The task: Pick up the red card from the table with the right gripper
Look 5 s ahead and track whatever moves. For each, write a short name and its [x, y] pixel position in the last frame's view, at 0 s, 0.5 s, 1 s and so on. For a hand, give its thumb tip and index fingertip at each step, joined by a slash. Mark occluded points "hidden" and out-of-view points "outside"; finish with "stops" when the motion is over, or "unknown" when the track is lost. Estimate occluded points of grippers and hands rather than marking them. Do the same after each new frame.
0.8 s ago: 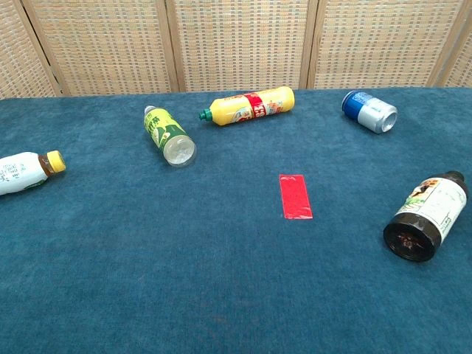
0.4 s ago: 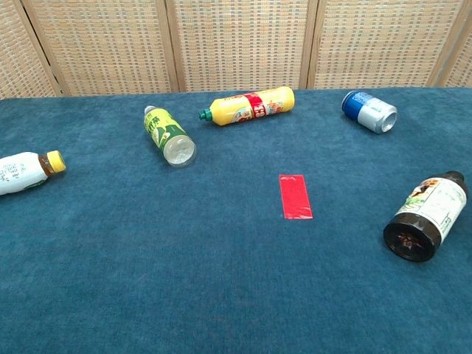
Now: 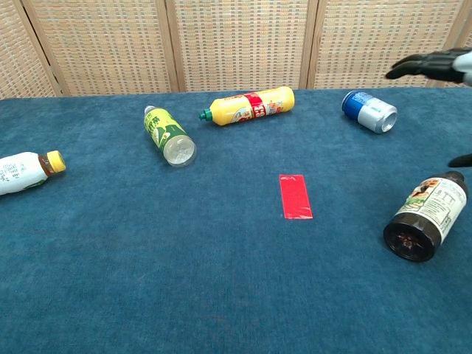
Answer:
right robot hand: [449, 164]/[386, 77] [330, 183]/[276, 117] [301, 203]/[251, 143] [299, 219]/[251, 163] [308, 221]/[262, 167] [304, 213]/[262, 157] [300, 205]/[259, 146] [301, 208]/[257, 147] [304, 219]/[261, 162] [302, 212]/[265, 158] [299, 208]/[265, 165]

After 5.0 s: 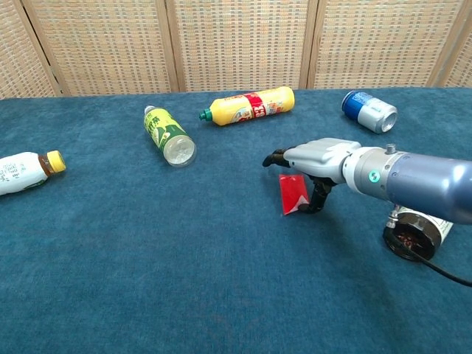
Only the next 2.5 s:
red card: [294, 194] [294, 193] [294, 192] [294, 191] [297, 176] [310, 143]
right robot hand: [299, 208]/[265, 165] [298, 206]/[277, 188] [296, 204]/[280, 193] [296, 202]/[289, 197] [302, 171]/[299, 169] [315, 126]/[312, 123]

